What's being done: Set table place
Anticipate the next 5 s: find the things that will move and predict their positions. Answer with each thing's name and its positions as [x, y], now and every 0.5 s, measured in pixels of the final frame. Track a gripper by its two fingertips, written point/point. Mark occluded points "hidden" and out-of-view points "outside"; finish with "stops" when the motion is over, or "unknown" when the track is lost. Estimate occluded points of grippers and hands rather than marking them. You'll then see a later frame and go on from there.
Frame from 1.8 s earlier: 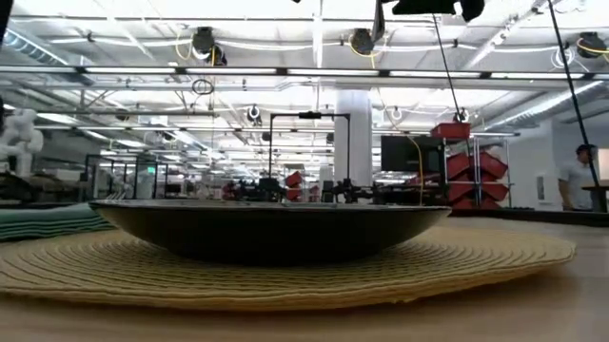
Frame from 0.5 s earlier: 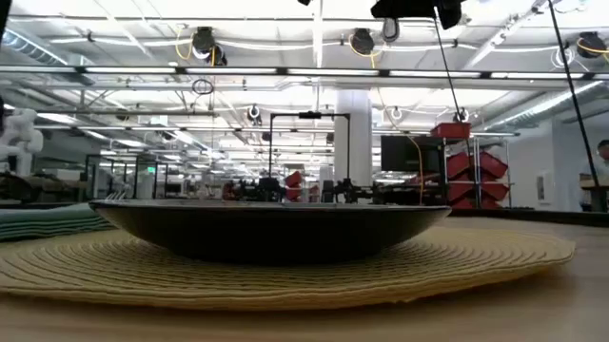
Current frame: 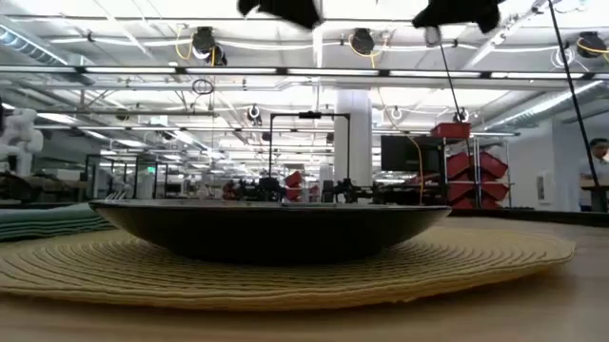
silver spoon: [442, 24] [479, 30] [568, 97] [595, 157] [588, 182] [587, 202] [588, 217] [590, 227] [590, 229] [590, 229] [585, 229]
left gripper: [311, 28]/[317, 27] [227, 107]/[231, 106] [154, 83]/[158, 81] [132, 63]/[138, 59] [129, 57]/[135, 54] [132, 55]/[137, 51] [132, 54]/[138, 50] [132, 54]/[138, 50] [132, 54]/[138, 50] [135, 51]/[141, 47] [136, 50]/[141, 47]
right gripper: [413, 22]/[419, 27] [492, 55]/[498, 61] outside outside outside outside outside outside outside [605, 211]/[607, 214] [606, 222]/[607, 225]

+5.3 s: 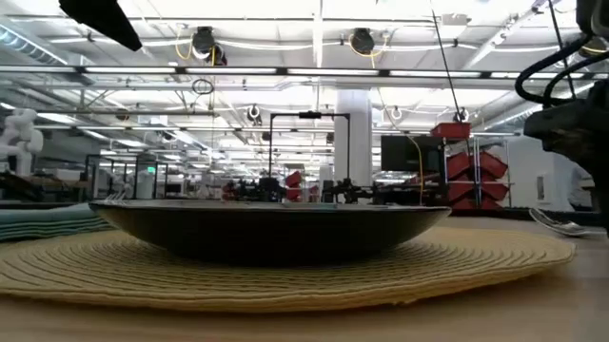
silver spoon: [580, 229] [595, 229] stops
left gripper: [135, 50]/[141, 47] [130, 51]/[136, 48] [130, 51]/[136, 48] [129, 51]/[135, 48] [152, 53]/[157, 48] [157, 55]/[163, 50] [153, 53]/[158, 49] [145, 44]/[150, 40] stops
right gripper: [606, 231]/[607, 233] outside outside [588, 165]/[607, 158] [446, 89]/[461, 98] [370, 145]/[384, 151] [343, 190]/[359, 194] [350, 200]/[366, 202] [348, 205]/[365, 208] [349, 205]/[362, 207] [350, 203]/[359, 205]

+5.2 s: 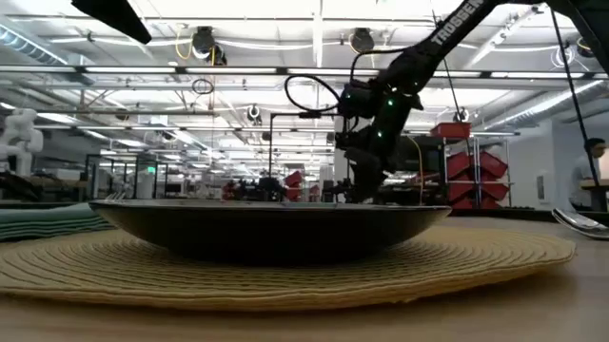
left gripper: [146, 44]/[151, 40] [145, 44]/[150, 40] [144, 43]/[149, 39] [142, 43]/[148, 39] [142, 43]/[147, 39] [142, 43]/[147, 39] [133, 37]/[139, 33] [113, 25]/[120, 20] [93, 10]/[100, 5] [87, 6]/[92, 2] [87, 6]/[93, 3]
right gripper: [351, 202]/[358, 204] [368, 209]/[374, 210] [373, 216]/[379, 216] [374, 216]/[381, 216] [370, 216]/[378, 216] [346, 185]/[352, 185] [334, 184]/[355, 187] [336, 200]/[363, 202] [329, 207]/[352, 211] [347, 216]/[367, 217] [347, 216]/[366, 217]

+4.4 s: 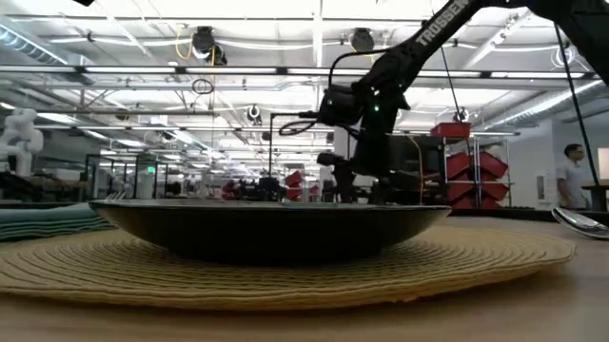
left gripper: [87, 6]/[92, 2] [87, 6]/[93, 2] [88, 7]/[93, 3] [87, 6]/[93, 3] [87, 5]/[92, 2] [86, 4]/[91, 1] [86, 3]/[90, 1] [93, 4]/[98, 1] [103, 6]/[109, 2] stops
right gripper: [347, 216]/[367, 217] [347, 216]/[366, 217] [347, 215]/[366, 215] [350, 207]/[369, 208] [361, 211]/[375, 211] [372, 214]/[382, 215] [375, 211]/[382, 210] [366, 203]/[373, 202] [364, 206]/[371, 206] [365, 215]/[372, 215] [367, 218]/[374, 218]

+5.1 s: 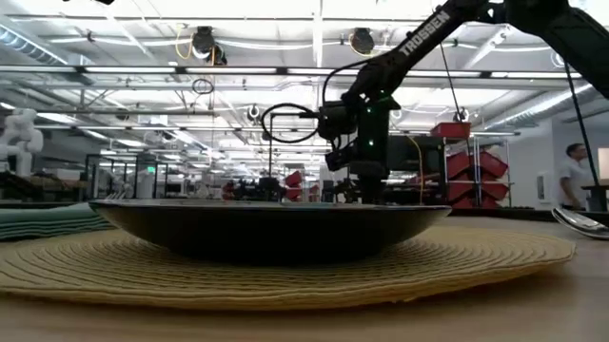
left gripper: [107, 5]/[112, 1] [107, 5]/[112, 1] [113, 7]/[119, 2] [123, 13]/[130, 7] [115, 14]/[122, 9] [96, 12]/[104, 7] [74, 9]/[81, 3] [66, 7]/[72, 3] [63, 7]/[70, 3] stops
right gripper: [367, 218]/[374, 218] [391, 219]/[398, 219] [410, 221]/[416, 221] [389, 180]/[395, 176] [368, 191]/[391, 189] [354, 208]/[388, 208] [352, 211]/[383, 212] [357, 214]/[387, 214] [360, 215]/[389, 215] [363, 217]/[390, 217] [368, 219]/[391, 219]

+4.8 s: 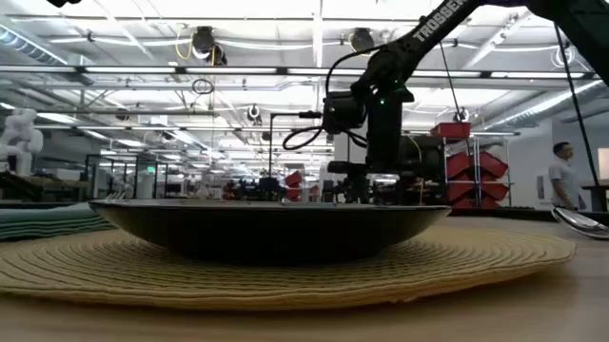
silver table knife: hidden hidden hidden hidden hidden [445, 223] [468, 225] [472, 226] [476, 226] stops
right gripper: [364, 219]/[391, 219] [372, 219]/[390, 219] [381, 220]/[391, 220] [394, 220]/[401, 220] [411, 221]/[417, 221] [442, 221]/[447, 221] [464, 216]/[471, 216] [462, 204]/[472, 204] [460, 193]/[474, 193] [458, 197]/[481, 197] [460, 218]/[483, 217]

